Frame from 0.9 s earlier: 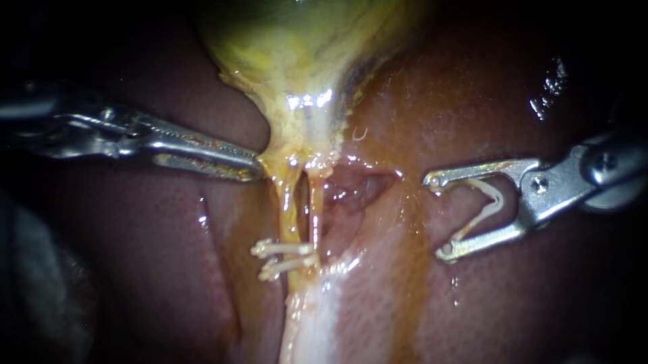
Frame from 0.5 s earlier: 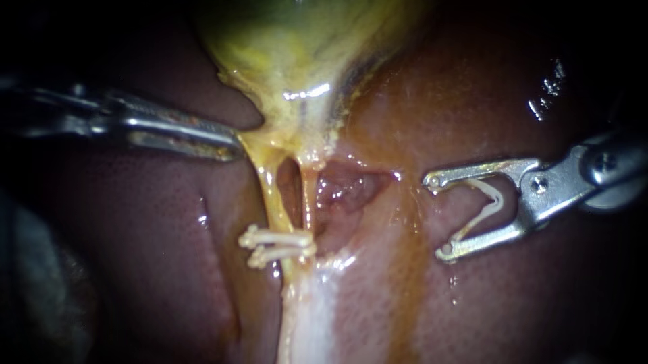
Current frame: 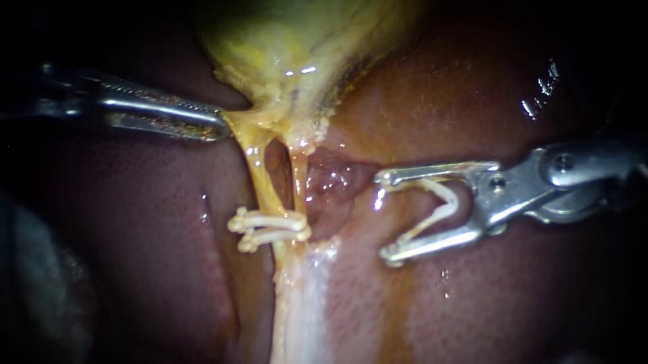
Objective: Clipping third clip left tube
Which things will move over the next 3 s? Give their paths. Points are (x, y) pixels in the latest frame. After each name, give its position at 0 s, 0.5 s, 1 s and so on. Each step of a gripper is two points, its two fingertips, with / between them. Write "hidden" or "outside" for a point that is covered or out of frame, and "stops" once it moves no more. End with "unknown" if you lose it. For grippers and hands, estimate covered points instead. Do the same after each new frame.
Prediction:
white surgical clip: (421, 215) (371, 198) (324, 186) (293, 193) (258, 188) (256, 177) (258, 168)
right gripper: (376, 177)/(384, 258) (330, 167)/(328, 233) (290, 162)/(277, 214) (267, 169)/(243, 221) (226, 167)/(212, 217) (219, 155)/(206, 204) (215, 158)/(208, 182)

